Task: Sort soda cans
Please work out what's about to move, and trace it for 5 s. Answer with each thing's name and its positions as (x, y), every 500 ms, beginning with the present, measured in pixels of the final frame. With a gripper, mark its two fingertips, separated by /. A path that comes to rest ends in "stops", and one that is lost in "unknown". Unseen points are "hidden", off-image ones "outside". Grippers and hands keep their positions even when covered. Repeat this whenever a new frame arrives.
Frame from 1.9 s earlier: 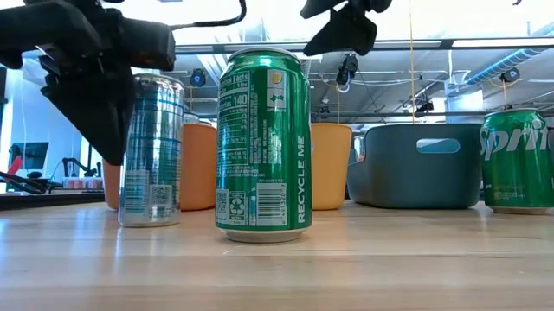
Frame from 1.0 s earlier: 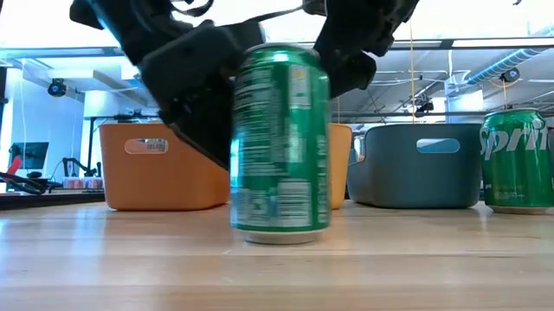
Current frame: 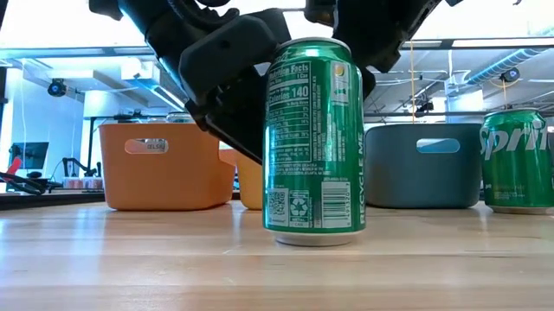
slim silver and blue can: hidden hidden hidden hidden (399, 39) (423, 83) (437, 129) (436, 154) (435, 166) stops
left gripper: (274, 169)/(298, 162) (274, 168)/(299, 161) (273, 162)/(312, 154) (251, 127)/(299, 121) outside outside outside outside outside outside outside
right gripper: (324, 104)/(322, 121) (329, 107)/(324, 121) (329, 109)/(325, 117) (328, 98)/(330, 109) (366, 41)/(385, 52) (413, 54)/(440, 60) (423, 106)/(449, 106) (420, 135)/(446, 132) (418, 146)/(446, 143) (409, 129)/(428, 130) (396, 113)/(406, 119)

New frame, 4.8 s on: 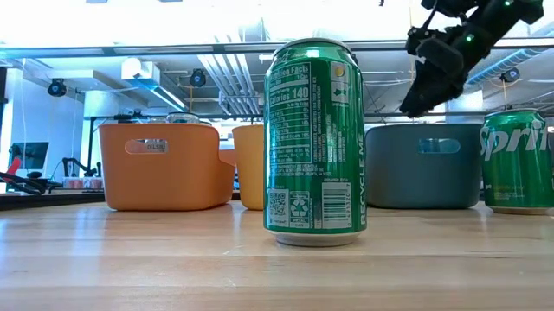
right gripper: (400, 111)/(410, 117) (391, 117)/(399, 121) (382, 112)/(387, 113) (369, 67)/(373, 67) (357, 65)/(361, 67) (341, 96)/(346, 98) (330, 122)/(334, 123) (335, 126)/(339, 127) (339, 130)/(344, 130) (319, 129)/(323, 130) (302, 129)/(306, 131)

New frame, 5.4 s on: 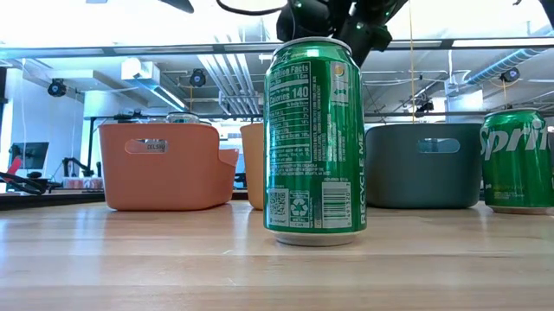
green Sprite can: (315, 142) (315, 142) (315, 142) (315, 142) (315, 142) (315, 142) (315, 142) (315, 142) (315, 142) (315, 141) (302, 117)
right gripper: (299, 134)/(303, 136) (295, 134)/(299, 136) (291, 134)/(295, 136) (288, 134)/(293, 135) (286, 133)/(290, 135) (287, 120)/(293, 122) (289, 103)/(297, 105) (294, 70)/(315, 72) (301, 42)/(338, 47) (306, 79)/(347, 95) (285, 88)/(338, 97)

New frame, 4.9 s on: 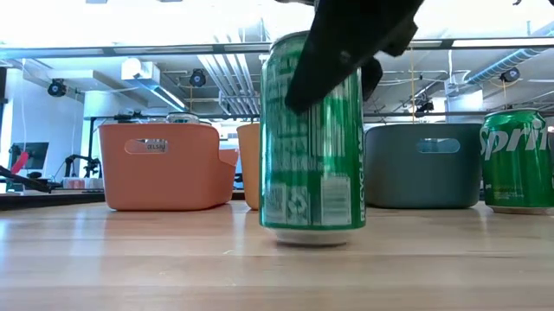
green Sprite can: (313, 138) (262, 33) (261, 44) (279, 150) (278, 165) stops
right gripper: (292, 110)/(342, 117) (260, 0)/(324, 17) (248, 29)/(282, 38) (270, 145)/(296, 145) (267, 160)/(292, 159) (264, 157)/(298, 157) (323, 97)/(348, 100) (418, 58)/(458, 68) (471, 102)/(523, 104) (483, 147)/(543, 143) (484, 155)/(544, 150)

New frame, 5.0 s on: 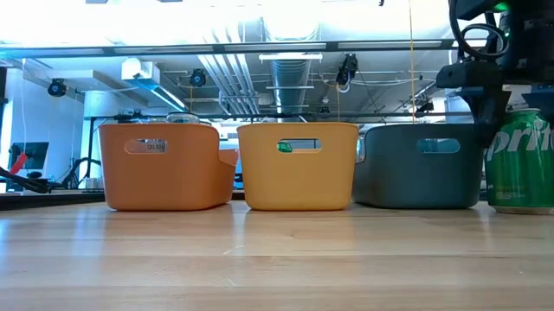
green Sprite can: (520, 162) (511, 160) (443, 86) (310, 35) (301, 108) (300, 159) (302, 168) stops
right gripper: (484, 155)/(544, 150) (484, 156)/(544, 149) (422, 70)/(477, 66) (303, 16)/(335, 34) (295, 99)/(321, 101) (297, 151)/(319, 149) (295, 160)/(321, 158) (293, 151)/(328, 150) (295, 50)/(318, 65) (292, 13)/(314, 36) (290, 7)/(315, 33)

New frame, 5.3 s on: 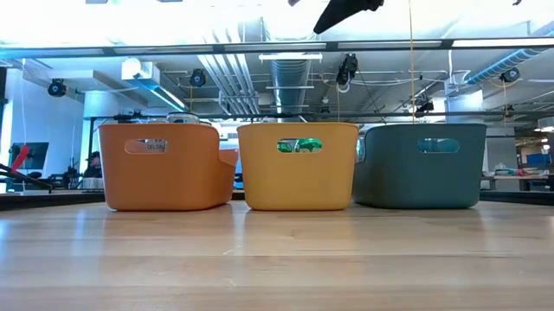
green Sprite can: hidden hidden hidden (214, 2) (232, 49) (250, 96) (264, 134) hidden hidden hidden (272, 166)
left gripper: outside outside outside outside outside outside (266, 138)/(253, 140) (268, 153)/(256, 154) (268, 156)/(256, 157) (269, 156)/(255, 157) (272, 153)/(248, 155)
right gripper: (290, 5)/(315, 33) (292, 2)/(316, 31) (303, 0)/(325, 6) (350, 7)/(371, 22) (373, 4)/(394, 21) (397, 2)/(416, 20) (415, 0)/(433, 20) (412, 0)/(430, 20) (409, 0)/(427, 18) (407, 0)/(425, 14) (404, 0)/(422, 12)

